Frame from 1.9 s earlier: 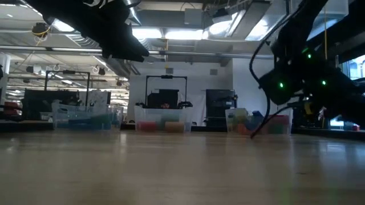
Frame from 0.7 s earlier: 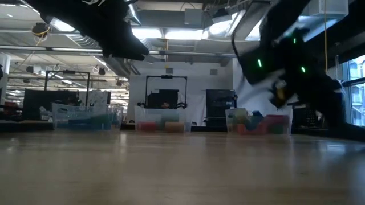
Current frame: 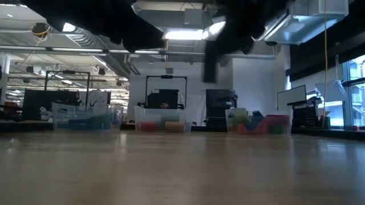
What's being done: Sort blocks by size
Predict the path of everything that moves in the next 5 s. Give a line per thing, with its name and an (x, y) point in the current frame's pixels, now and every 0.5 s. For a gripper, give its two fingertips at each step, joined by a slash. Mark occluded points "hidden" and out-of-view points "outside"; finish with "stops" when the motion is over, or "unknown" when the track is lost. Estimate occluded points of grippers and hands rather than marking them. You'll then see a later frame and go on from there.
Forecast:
long green block: (210, 61) (186, 27) (182, 28) (172, 35) (142, 57) (115, 80) (102, 102) (95, 120) stops
robot's left gripper: (164, 44)/(161, 36) (185, 45)/(182, 37) (188, 40)/(188, 38) (182, 45)/(181, 43) (137, 66)/(138, 66) (108, 93)/(110, 94) (94, 104)/(98, 106) (108, 91)/(115, 93) (141, 64)/(147, 60) (148, 49)/(151, 44) (148, 46)/(151, 40)
robot's right gripper: (212, 61)/(212, 64) (185, 22)/(186, 25) (180, 22)/(181, 25) (183, 14)/(185, 25) (240, 25)/(238, 44) (260, 52)/(256, 66) (270, 68)/(265, 80) (299, 70)/(290, 84) outside outside outside

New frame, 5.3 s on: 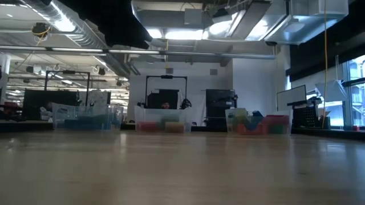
robot's left gripper: (148, 46)/(151, 40) (148, 46)/(151, 40) (148, 46)/(151, 40) (148, 46)/(151, 40) (148, 49)/(150, 43) (148, 55)/(150, 50) (147, 55)/(150, 50) (148, 54)/(151, 49) (149, 52)/(152, 47) (156, 45)/(157, 38) (161, 55)/(161, 46)
robot's right gripper: outside outside outside outside outside outside outside outside outside outside (333, 114)/(330, 114)

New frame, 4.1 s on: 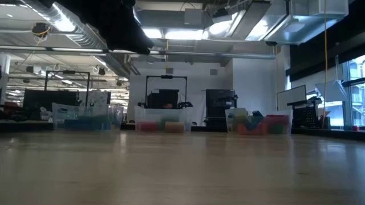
long blue block: hidden hidden hidden (336, 147) (336, 147) (339, 147) (342, 147) (342, 144) (323, 118) (279, 62) (248, 34)
robot's left gripper: (149, 52)/(152, 46) (159, 47)/(160, 39) (162, 54)/(162, 44) (162, 54)/(161, 45) (161, 57)/(159, 48) (160, 56)/(159, 48) (161, 55)/(160, 46) (161, 55)/(160, 46) (163, 50)/(162, 41) (196, 41)/(187, 49) (216, 22)/(207, 34)
robot's right gripper: outside (353, 108)/(348, 108) (353, 120)/(348, 120) outside outside/(359, 120) (345, 153)/(338, 149) (344, 155)/(338, 152) (343, 155)/(340, 153) (333, 132)/(329, 132) (280, 65)/(277, 75) (227, 31)/(227, 48)

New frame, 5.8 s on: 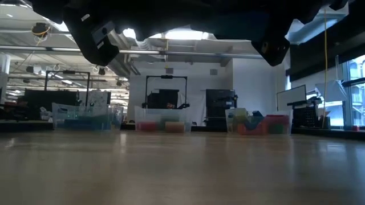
long blue block: (229, 24) (197, 27) (130, 50) (95, 75) (90, 92) (80, 110) (77, 118) stops
robot's left gripper: (214, 8)/(211, 13) (196, 12)/(192, 17) (120, 38)/(117, 38) (98, 65)/(99, 66) (96, 86)/(99, 88) (91, 90)/(95, 94) (102, 76)/(108, 80) (125, 51)/(128, 48) (147, 57)/(148, 54) (153, 59)/(153, 57) (152, 59)/(153, 57)
robot's right gripper: (217, 10)/(217, 30) outside/(236, 7) outside/(274, 13) outside/(266, 29) outside/(268, 34) outside/(270, 39) outside/(275, 42) outside/(295, 25) outside outside outside

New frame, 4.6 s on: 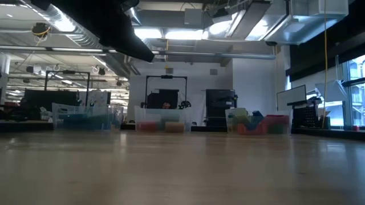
long dark green block: hidden hidden hidden hidden hidden hidden hidden hidden (328, 112) (250, 48) (226, 36)
robot's left gripper: (152, 59)/(153, 57) (152, 59)/(153, 57) (152, 59)/(153, 57) (152, 59)/(153, 57) (152, 59)/(152, 58) (152, 59)/(152, 58) (152, 59)/(152, 57) (152, 58)/(153, 56) (156, 42)/(155, 39) (169, 18)/(160, 20) (196, 14)/(183, 24)
robot's right gripper: outside outside outside/(218, 123) outside outside outside outside outside (360, 121)/(348, 119) (248, 48)/(246, 54) (220, 35)/(219, 45)

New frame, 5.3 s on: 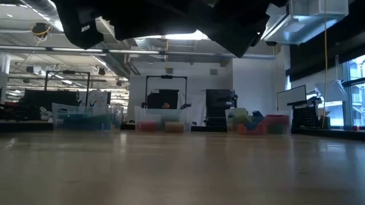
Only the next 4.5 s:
long dark green block: (222, 31) (220, 25) (171, 36) (128, 48) (108, 66) (98, 91) (91, 113) (90, 116) stops
robot's left gripper: (208, 15)/(194, 27) (211, 15)/(207, 18) (182, 19)/(178, 21) (127, 42)/(125, 42) (108, 63)/(109, 64) (98, 84)/(100, 85) (94, 86)/(99, 89) (125, 54)/(127, 53) (135, 38)/(134, 37) (129, 44)/(129, 43)
robot's right gripper: (214, 23)/(212, 35) (209, 15)/(208, 28) outside/(230, 12) (261, 4)/(250, 45) (266, 56)/(258, 79) (266, 70)/(260, 88) (263, 71)/(258, 88) (254, 56)/(247, 73) (228, 59)/(225, 64) (248, 40)/(247, 42)

